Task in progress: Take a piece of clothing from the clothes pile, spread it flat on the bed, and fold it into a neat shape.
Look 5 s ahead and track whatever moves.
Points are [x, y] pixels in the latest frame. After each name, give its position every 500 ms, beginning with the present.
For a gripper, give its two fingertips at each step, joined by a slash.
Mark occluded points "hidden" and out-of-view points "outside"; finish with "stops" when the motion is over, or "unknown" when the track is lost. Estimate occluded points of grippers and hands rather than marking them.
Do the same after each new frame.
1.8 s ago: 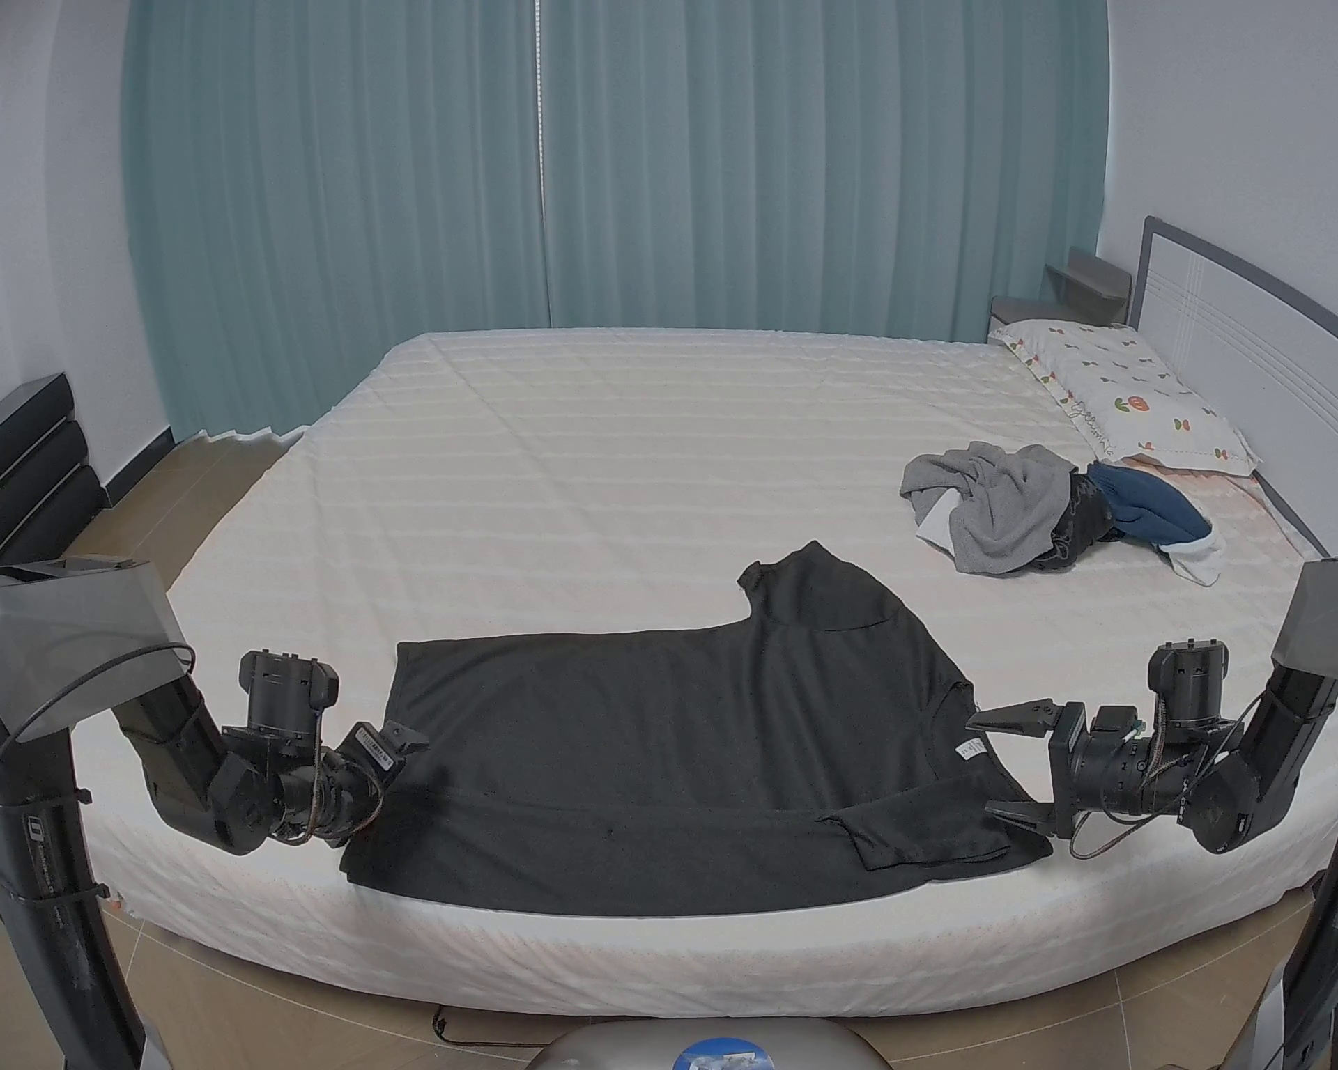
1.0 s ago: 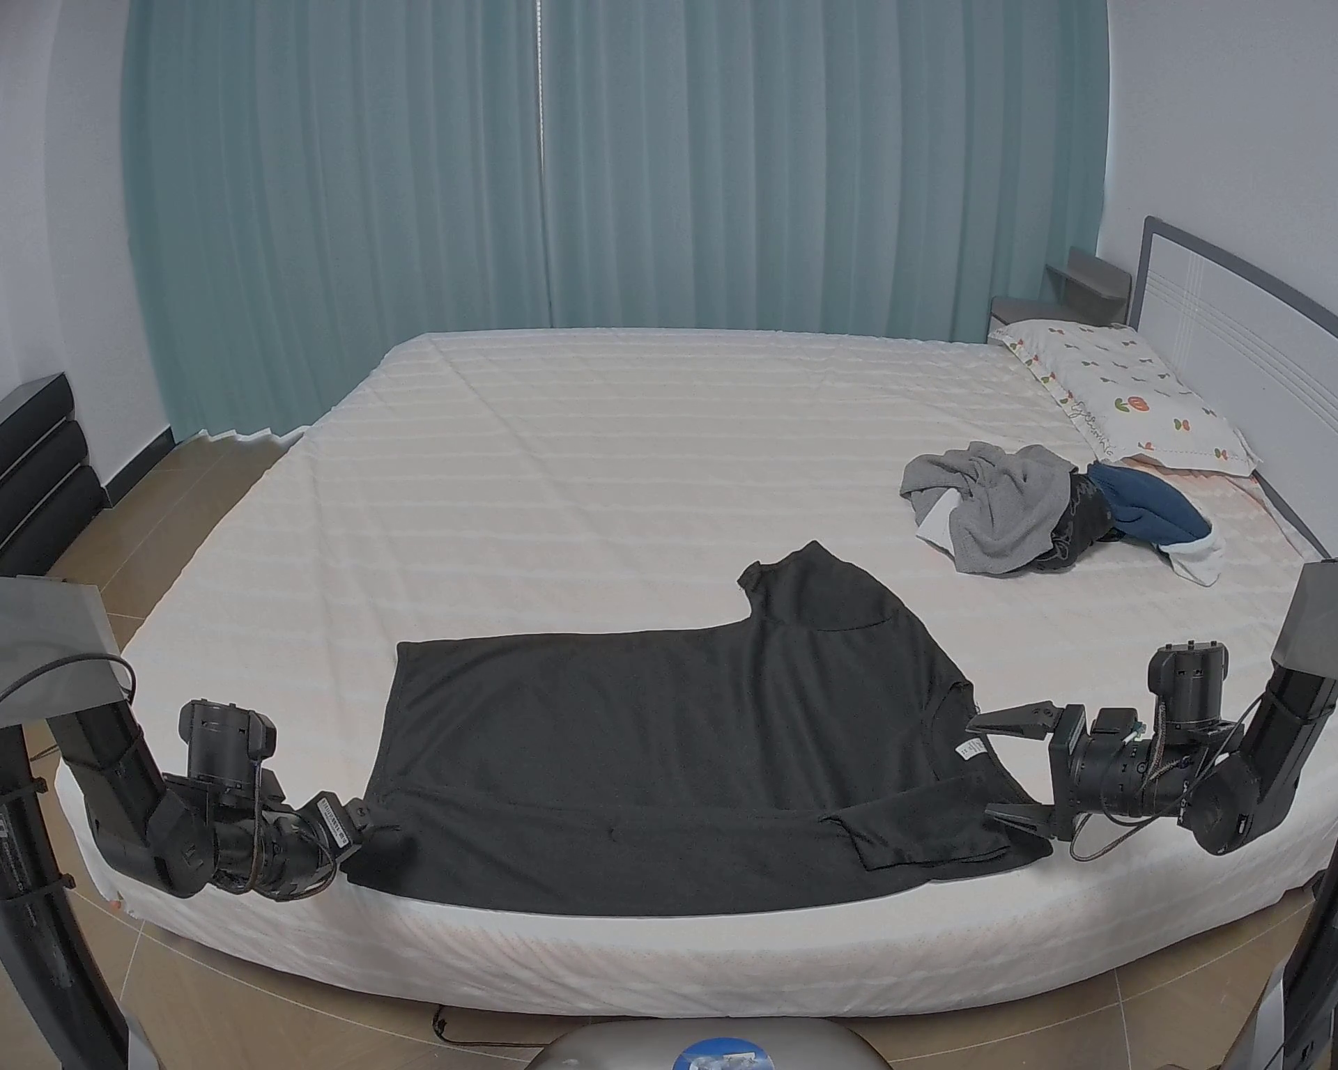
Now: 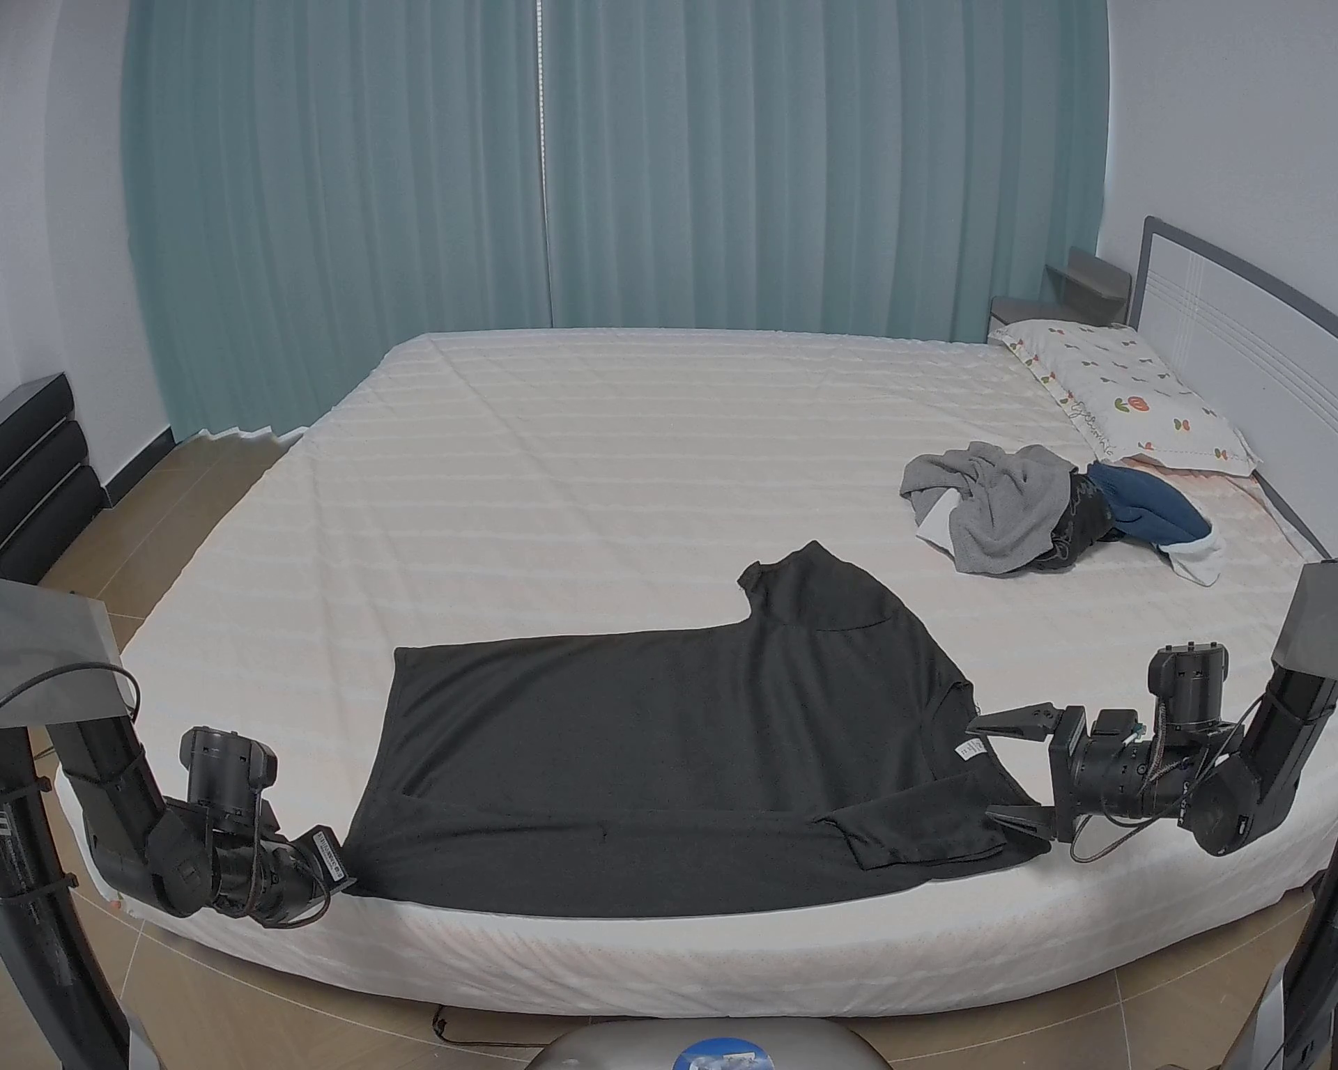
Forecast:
black T-shirt: [705, 759] [705, 759] [699, 769] [690, 787] [681, 805] [683, 812] [688, 815] [699, 827] stops
robot's left gripper: [343, 883]/[351, 878] [312, 862]/[373, 806] [309, 840]/[370, 783] [305, 834]/[361, 771] [302, 821]/[357, 756] [302, 815]/[357, 750] [299, 812]/[351, 744] [305, 816]/[357, 749] [309, 778]/[361, 710] [347, 730]/[402, 674] [368, 722]/[425, 674]

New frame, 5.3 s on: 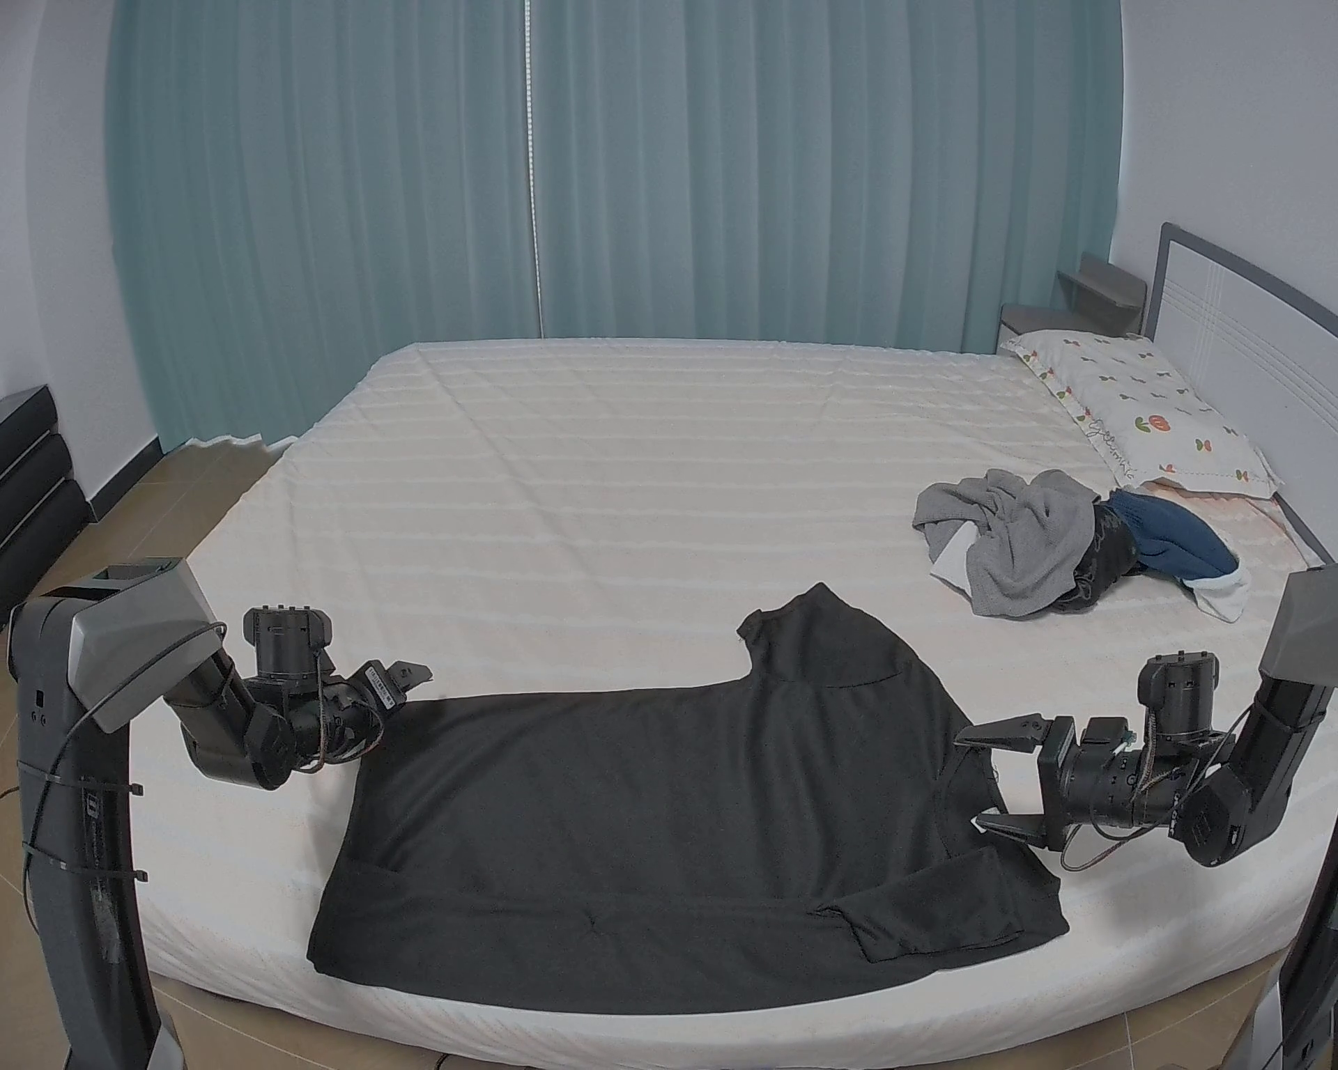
robot's left gripper: [369, 723]/[426, 675] [380, 692]/[384, 689] [366, 681]/[369, 678] [362, 674]/[365, 671] [365, 673]/[368, 670] [365, 671]/[368, 668] [361, 667]/[364, 664] [348, 654]/[351, 650] [334, 638]/[337, 635] [334, 647]/[337, 644] [335, 660]/[338, 657]
robot's right gripper: [962, 730]/[980, 808] [964, 703]/[982, 782] [954, 611]/[980, 691] [905, 601]/[960, 639] [868, 599]/[923, 630] [894, 626]/[899, 629] [924, 623]/[927, 625] [929, 586]/[932, 588] [934, 582]/[937, 584] [941, 594]/[944, 596] [958, 606]/[961, 608]

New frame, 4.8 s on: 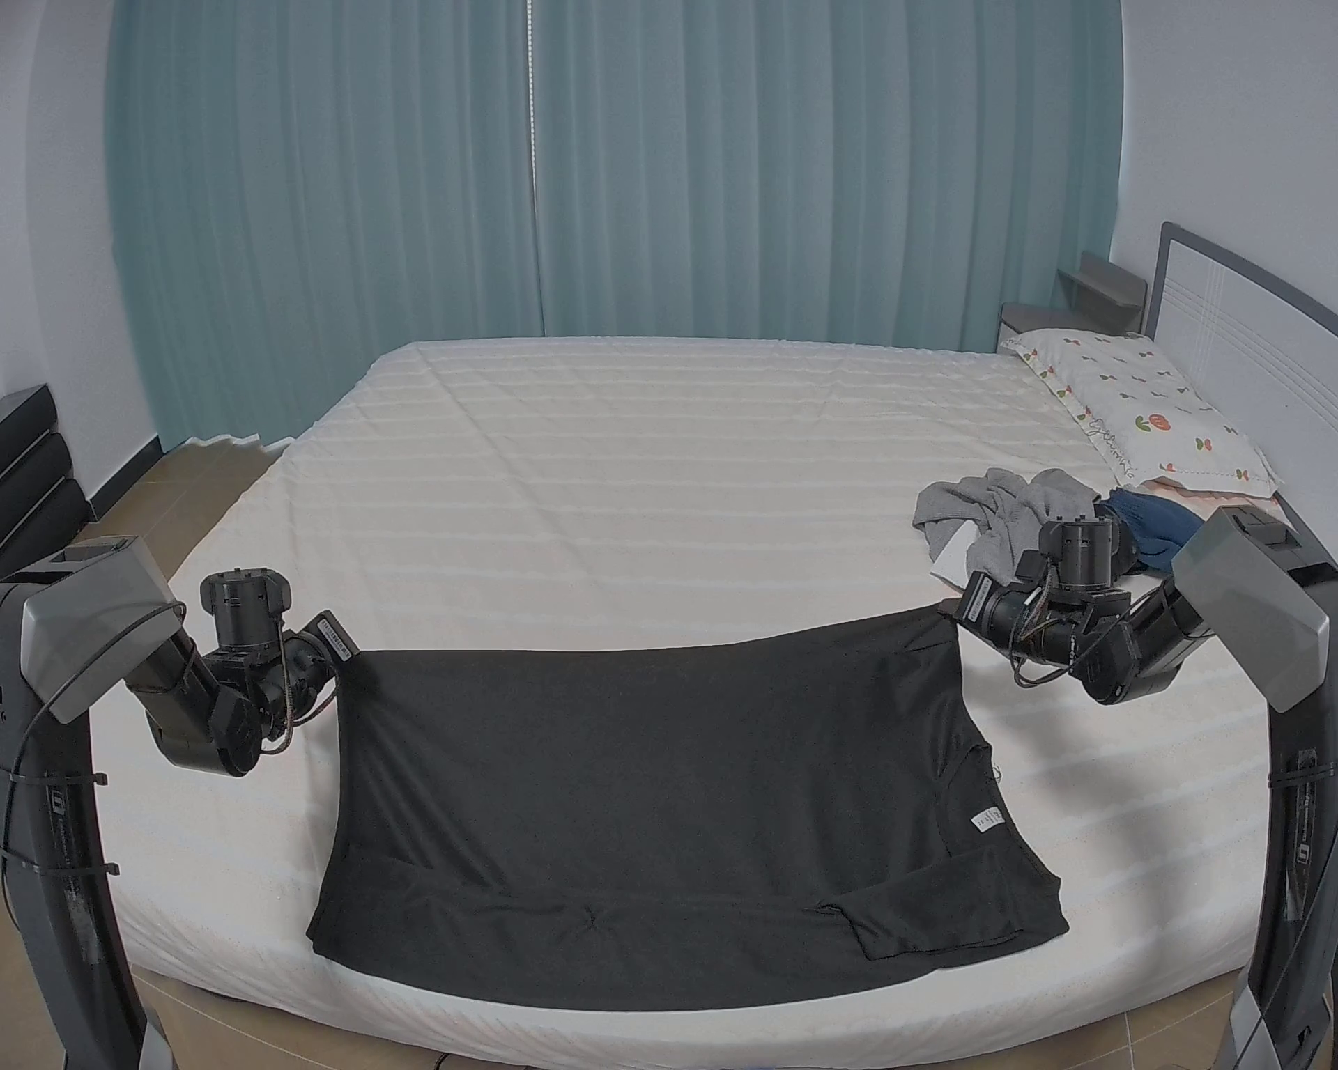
black T-shirt: [690, 813] [692, 826] [690, 855] [690, 876] stops
robot's left gripper: [335, 649]/[338, 646] [331, 673]/[335, 671] [322, 709]/[326, 708] [315, 780]/[320, 780] [329, 828]/[334, 828] [278, 827]/[359, 822] [286, 767]/[352, 734] [341, 784]/[398, 732] [346, 783]/[403, 731] [367, 762]/[370, 759] [346, 759]/[349, 756]
robot's right gripper: [953, 596]/[956, 599] [966, 632]/[969, 634] [989, 724]/[992, 725] [1009, 791]/[1012, 791] [1008, 822]/[1012, 822] [988, 783]/[1052, 799] [993, 682]/[1041, 728] [977, 671]/[1010, 734] [986, 692]/[1018, 756] [983, 703]/[1016, 765] [978, 704]/[1012, 765]

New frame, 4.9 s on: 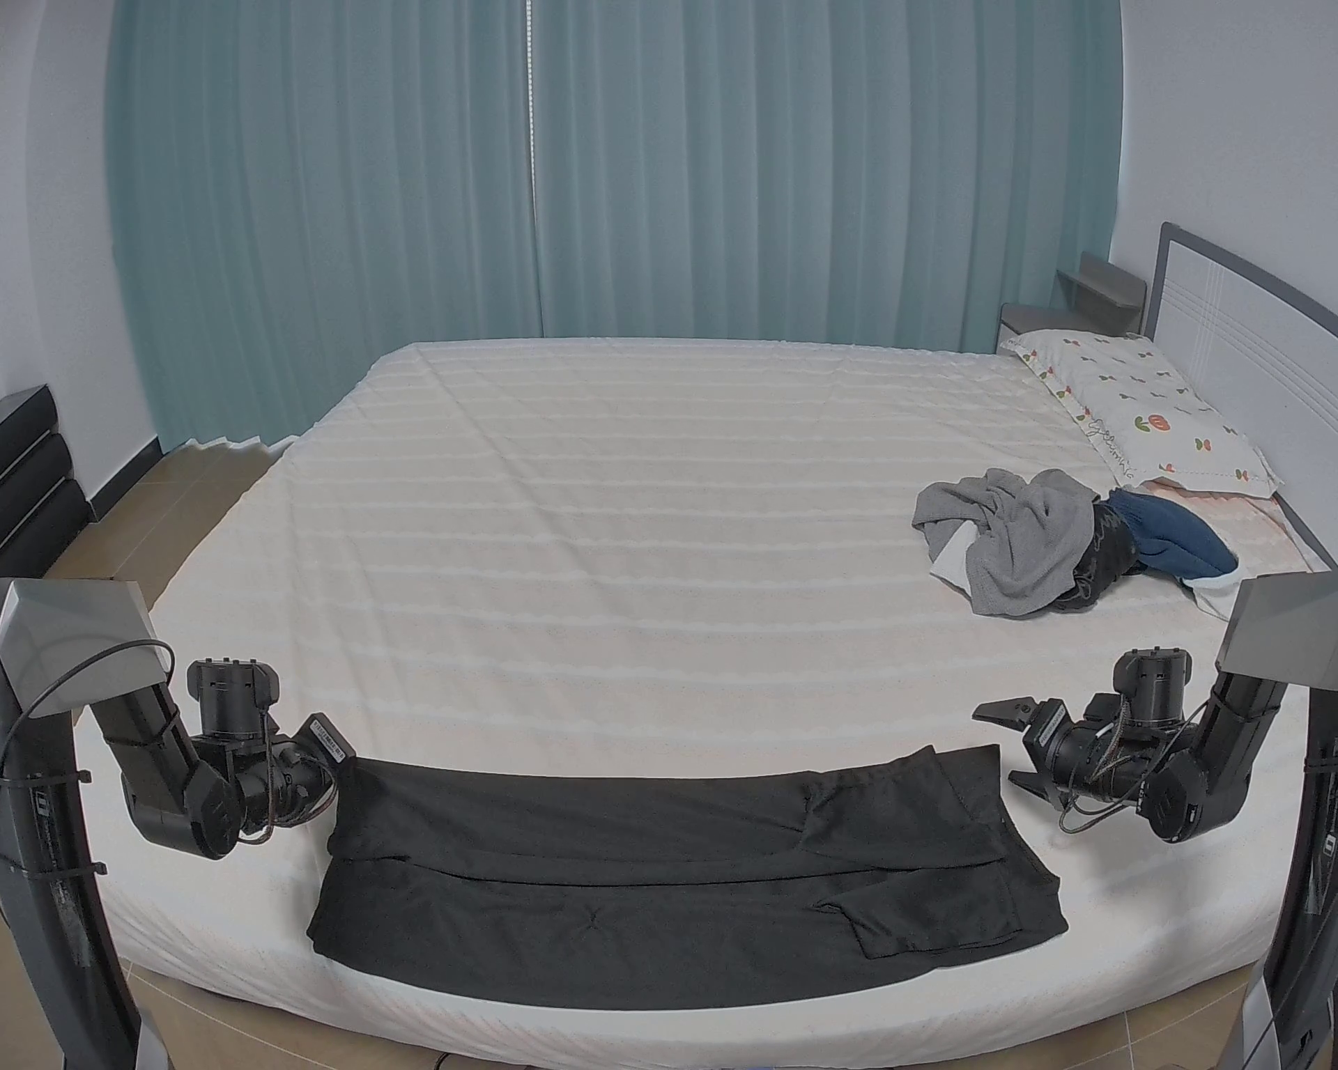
robot's left gripper: [346, 759]/[349, 756] [346, 758]/[349, 755] [347, 753]/[349, 749] [348, 757]/[355, 748] [326, 777]/[377, 718] [326, 775]/[377, 716] [326, 776]/[377, 717] [325, 787]/[376, 728] [310, 802]/[363, 740] [324, 847]/[382, 784] [320, 856]/[381, 795]
robot's right gripper: [981, 705]/[1014, 766] [984, 739]/[988, 744] [995, 723]/[997, 726] [982, 709]/[1007, 745] [941, 678]/[985, 730] [909, 752]/[962, 785] [956, 797]/[959, 798] [974, 809]/[977, 810] [981, 815]/[985, 817] [964, 777]/[1014, 810] [972, 748]/[1024, 792]

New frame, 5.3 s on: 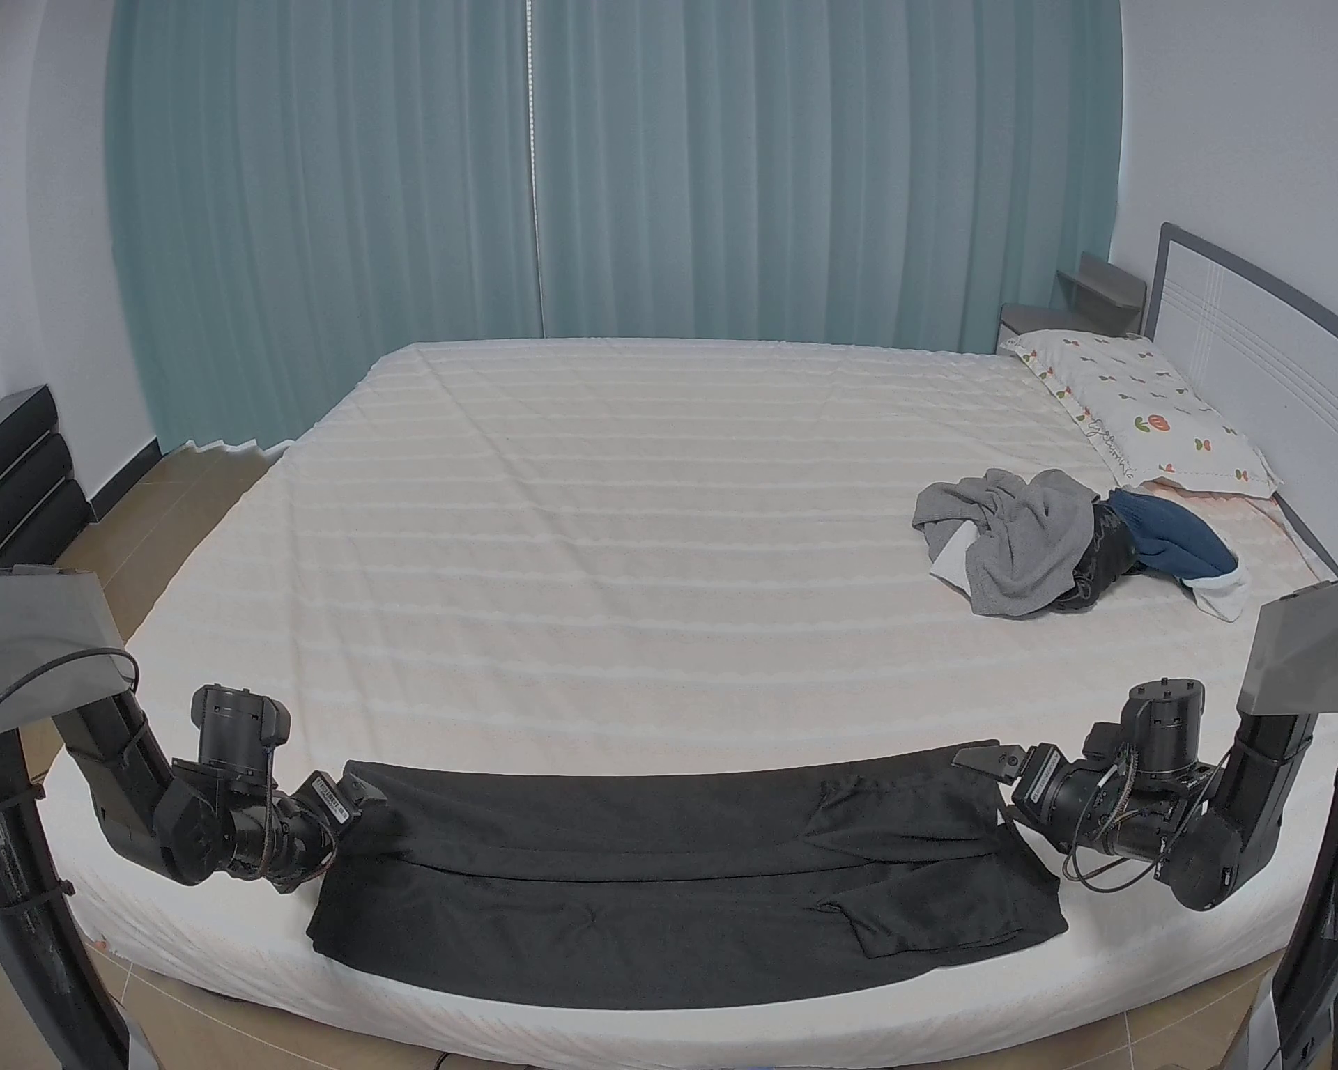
robot's left gripper: [322, 864]/[381, 803] [336, 833]/[340, 829] [327, 806]/[330, 802] [324, 766]/[326, 762] [323, 767]/[326, 762] [324, 766]/[326, 762] [323, 765]/[326, 760] [318, 715]/[321, 711] [309, 708]/[311, 704] [320, 799]/[323, 796] [331, 836]/[334, 832]
robot's right gripper: [964, 748]/[1012, 799] [966, 745]/[1013, 799] [948, 765]/[996, 827] [932, 764]/[984, 832] [916, 784]/[972, 850] [914, 785]/[968, 852] [943, 811]/[946, 815] [950, 709]/[953, 713] [958, 692]/[961, 696] [969, 784]/[972, 787] [969, 819]/[972, 822]

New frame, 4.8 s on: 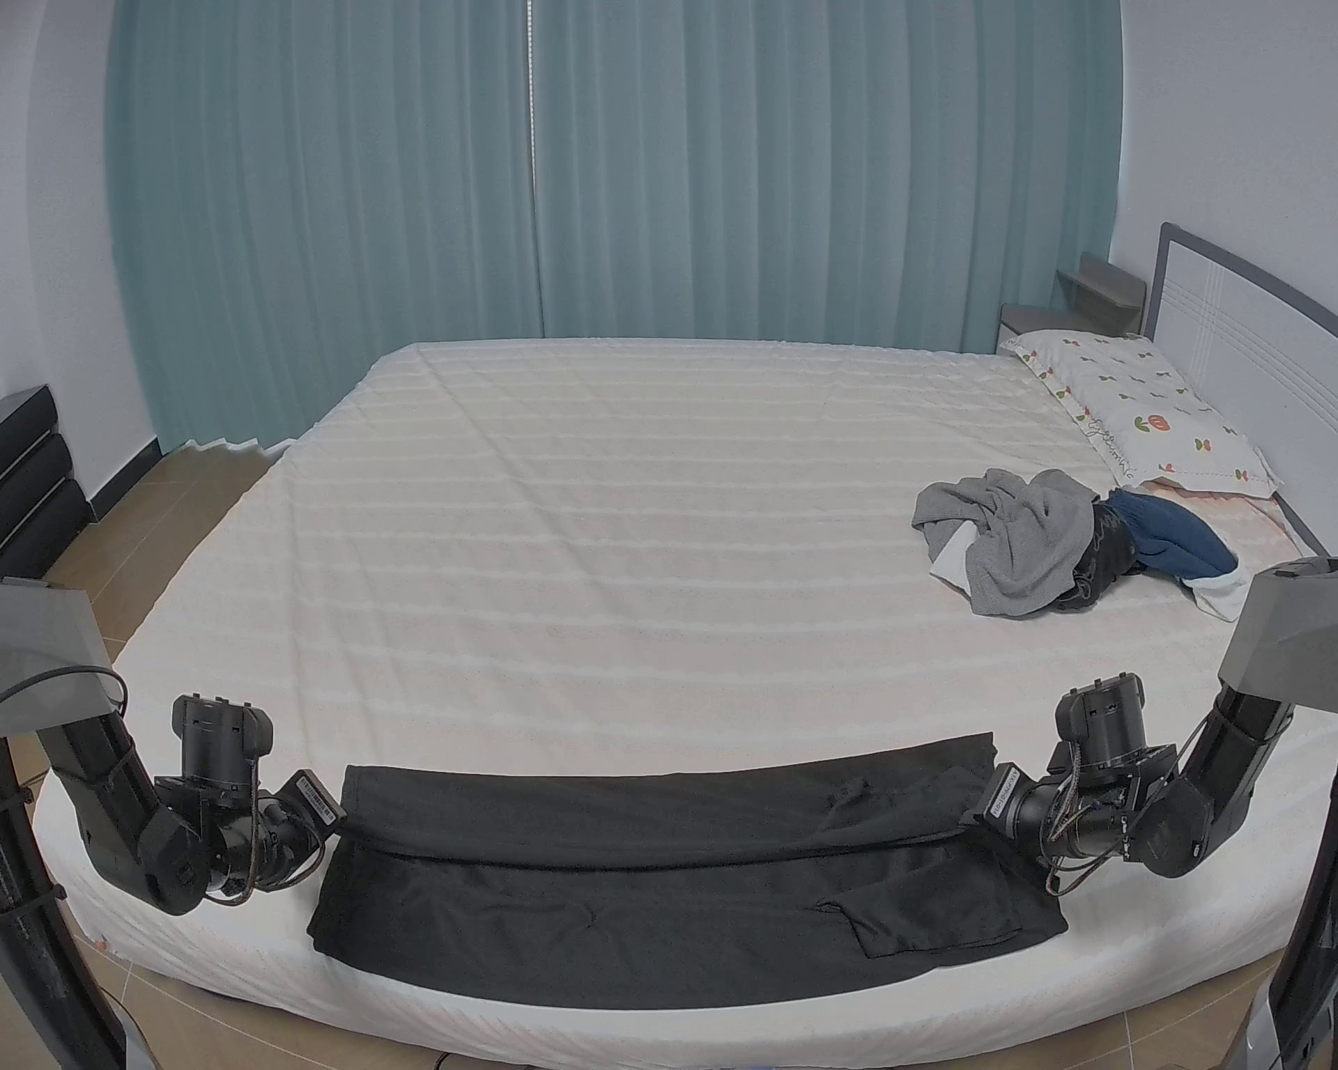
robot's left gripper: [329, 827]/[332, 823] [319, 858]/[355, 825] [295, 851]/[355, 790] [320, 803]/[374, 738] [352, 783]/[355, 779] [347, 788]/[350, 784] [349, 789]/[352, 786] [332, 814]/[373, 758] [326, 823]/[375, 756] stops
robot's right gripper: [968, 812]/[972, 814] [969, 826]/[973, 829] [954, 780]/[1014, 833] [986, 730]/[1033, 794] [989, 707]/[1033, 772] [975, 718]/[1006, 763] [990, 736]/[992, 739] [981, 697]/[1020, 757] [934, 710]/[990, 747] [913, 746]/[969, 778] [940, 779]/[943, 780]

